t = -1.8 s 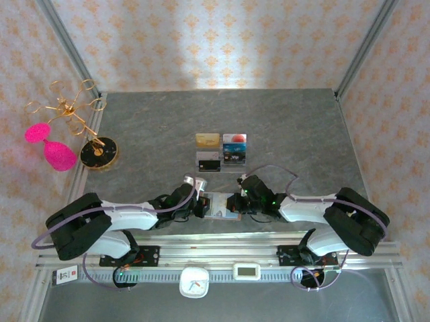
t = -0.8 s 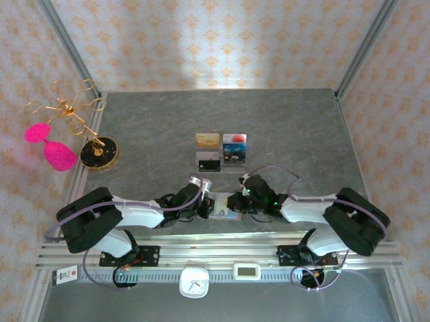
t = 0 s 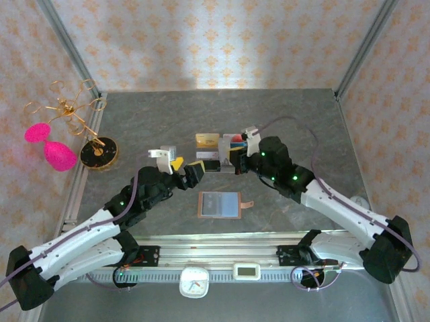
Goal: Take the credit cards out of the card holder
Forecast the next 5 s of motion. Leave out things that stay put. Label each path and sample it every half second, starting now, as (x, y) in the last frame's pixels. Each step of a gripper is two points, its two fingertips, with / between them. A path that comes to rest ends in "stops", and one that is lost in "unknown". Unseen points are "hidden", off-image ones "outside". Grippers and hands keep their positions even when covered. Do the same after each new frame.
silver credit card: (224, 151) (214, 140) (214, 141) (222, 150) (231, 156) (233, 161) (233, 162) stops
robot's left gripper: (183, 159)/(201, 162) (174, 161)/(196, 164) (168, 161)/(191, 163) (162, 161)/(186, 161) (154, 162)/(178, 160) (154, 161)/(178, 159) (154, 160)/(178, 158) (154, 160)/(179, 158) (160, 162)/(181, 159) (161, 175)/(177, 171) (163, 182)/(179, 178)
robot's right gripper: (229, 152)/(229, 152) (219, 140)/(219, 140) (215, 139)/(215, 139) (228, 146)/(228, 146) (233, 153)/(233, 153) (235, 158)/(235, 158) (235, 157)/(235, 157) (233, 162)/(232, 156) (216, 152)/(218, 144) (202, 200)/(209, 194) (203, 203)/(211, 197)

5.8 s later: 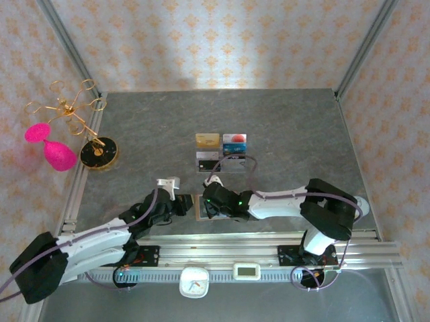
black patterned credit card: (207, 207) (205, 208) (205, 208) (205, 208) (205, 208) (205, 208) (206, 208) (208, 207) (211, 207) (213, 207) (219, 199)
robot's left gripper: (191, 197)/(192, 197) (206, 201)/(207, 201) (222, 205)/(223, 206) (205, 198)/(205, 198) (195, 205)/(195, 205) (196, 203)/(196, 203) (197, 204)/(197, 204) (197, 203)/(197, 203) (204, 200)/(204, 200) (205, 204)/(205, 204) (204, 205)/(204, 205)
robot's right gripper: (209, 201)/(209, 201) (210, 197)/(217, 195) (228, 189)/(235, 188) (217, 194)/(221, 194) (209, 201)/(213, 201) (208, 201)/(213, 201) (211, 200)/(214, 200) (214, 201)/(214, 201) (219, 202)/(219, 202) (216, 203)/(219, 204) (229, 200)/(229, 200)

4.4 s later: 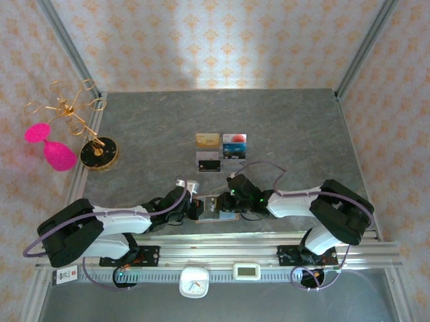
black patterned credit card: (212, 207) (219, 205) (218, 175) (216, 146) (221, 140) (231, 148) (233, 152) (234, 155) stops
robot's left gripper: (204, 205)/(204, 205) (204, 205)/(204, 205) (189, 183)/(202, 184) (169, 170)/(190, 170) (160, 164)/(183, 162) (156, 157)/(180, 155) (155, 156)/(179, 154) (155, 156)/(179, 153) (155, 156)/(179, 153) (158, 159)/(179, 156) (162, 173)/(179, 168)
robot's right gripper: (217, 203)/(220, 204) (223, 201)/(223, 201) (234, 174)/(234, 174) (227, 131)/(227, 131) (220, 142)/(220, 142) (230, 150)/(230, 150) (233, 151)/(233, 151) (233, 149)/(233, 149) (232, 154)/(232, 149) (213, 151)/(213, 143) (201, 184)/(207, 179)

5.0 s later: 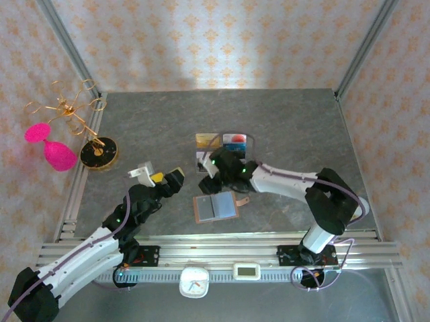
robot's left gripper: (162, 173)/(179, 169) (166, 183)/(181, 178) (169, 185)/(183, 182) (188, 196)/(189, 195) (198, 200)/(201, 200) (218, 204)/(221, 204) (197, 197)/(197, 197) (194, 202)/(194, 202) (192, 206)/(192, 206) (193, 205)/(193, 205) (196, 202)/(196, 202)
robot's right gripper: (202, 185)/(207, 180) (199, 206)/(207, 200) (204, 206)/(204, 206) (204, 202)/(204, 202) (205, 198)/(212, 195) (222, 190)/(229, 188) (211, 197)/(214, 196) (205, 204)/(208, 203) (206, 205)/(210, 205) (209, 205)/(209, 205) (216, 203)/(216, 203)

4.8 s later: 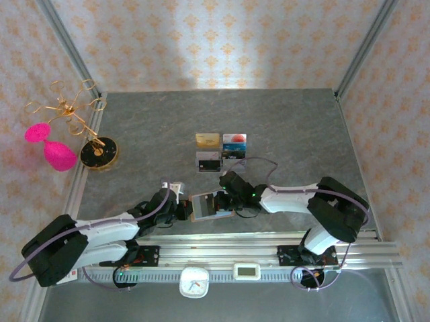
black credit card with gold lettering: (208, 205) (208, 205) (213, 203) (222, 188) (209, 151) (204, 156) (207, 159) (209, 163) stops
robot's left gripper: (193, 205)/(193, 205) (202, 205)/(202, 205) (204, 204)/(204, 204) (201, 204)/(201, 204) (180, 175)/(197, 175) (161, 169)/(182, 167) (160, 165)/(184, 165) (159, 162)/(182, 161) (160, 163)/(183, 161) (160, 168)/(180, 164) (156, 177)/(174, 172)
robot's right gripper: (216, 203)/(216, 203) (215, 203)/(215, 203) (213, 204)/(216, 204) (228, 193)/(228, 193) (211, 151)/(211, 151) (208, 155)/(208, 155) (212, 158)/(212, 158) (212, 158)/(212, 158) (209, 162)/(209, 155) (194, 154)/(197, 147) (195, 206)/(201, 200)

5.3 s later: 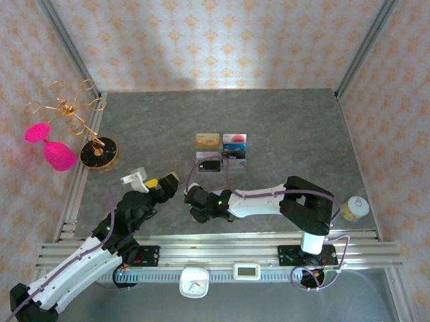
robot's left gripper: (156, 179)/(174, 174) (170, 187)/(180, 184) (192, 200)/(194, 200) (215, 200)/(217, 201) (199, 190)/(202, 190) (188, 200)/(190, 200) (195, 197)/(195, 197) (199, 198)/(199, 198) (198, 200)/(198, 200) stops
robot's right gripper: (196, 211)/(203, 206) (201, 206)/(201, 206) (199, 201)/(205, 199) (221, 188)/(227, 187) (209, 192)/(213, 191) (211, 201)/(215, 200) (211, 198)/(215, 197) (206, 201)/(209, 200) (207, 201)/(210, 200) (208, 202)/(211, 202) (215, 203)/(215, 203)

